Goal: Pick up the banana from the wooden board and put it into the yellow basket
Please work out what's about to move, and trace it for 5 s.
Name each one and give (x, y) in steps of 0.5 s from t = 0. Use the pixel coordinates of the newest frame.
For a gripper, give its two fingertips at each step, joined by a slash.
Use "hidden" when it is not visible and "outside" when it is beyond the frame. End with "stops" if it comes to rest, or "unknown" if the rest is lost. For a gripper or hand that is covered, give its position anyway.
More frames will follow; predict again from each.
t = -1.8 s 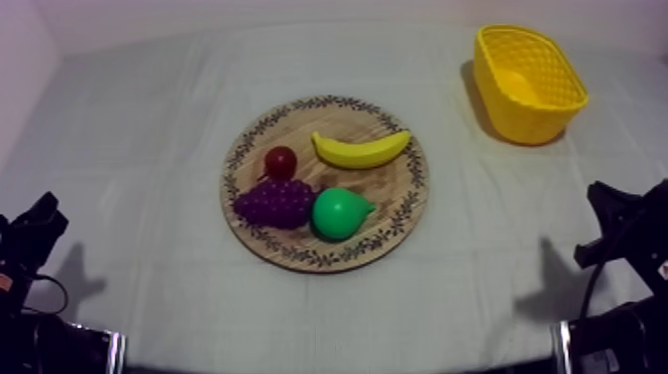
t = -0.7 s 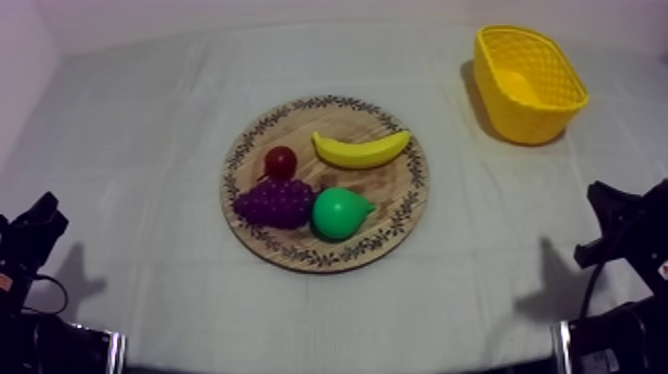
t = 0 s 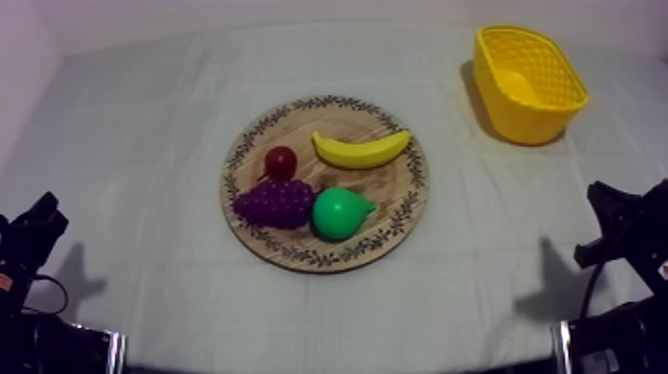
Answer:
robot's right gripper: (592, 188)/(593, 188) (592, 188)/(593, 188) (592, 188)/(593, 188) (601, 185)/(602, 185) (626, 125)/(627, 125) (606, 37)/(607, 37) (532, 15)/(532, 15) (465, 28)/(466, 27) (433, 48)/(434, 44) (422, 75)/(431, 38) (408, 98)/(418, 42)

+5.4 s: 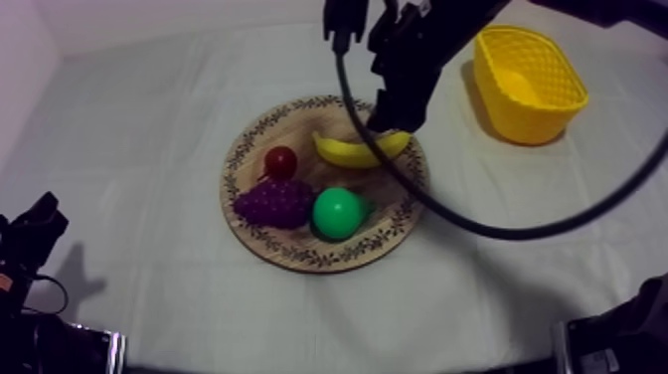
yellow banana: (361, 151) (361, 151) (361, 151) (364, 144) (381, 110) (441, 52) (502, 8) (547, 30) (560, 63) (540, 80) (522, 87)
robot's right gripper: (375, 126)/(381, 70) (346, 157)/(352, 109) (343, 168)/(351, 128) (354, 163)/(358, 146) (364, 126)/(369, 111) (403, 40)/(415, 27) outside (529, 18)/(544, 16) (540, 55)/(555, 53) (518, 69)/(558, 58) (551, 56)/(567, 52)

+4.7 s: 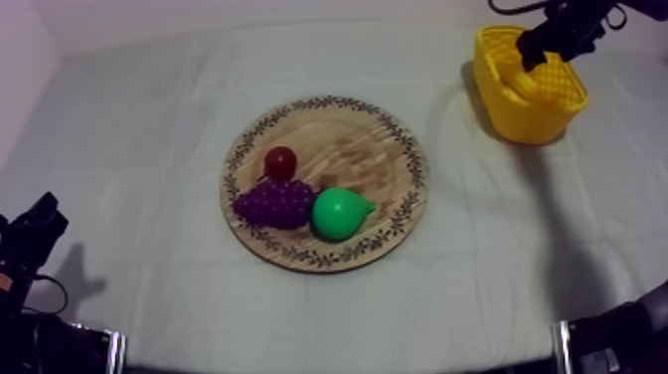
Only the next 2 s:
robot's right gripper: (521, 67)/(561, 56) (568, 54)/(572, 54) (587, 85)/(587, 85) (584, 165)/(585, 164) (591, 186)/(591, 185)

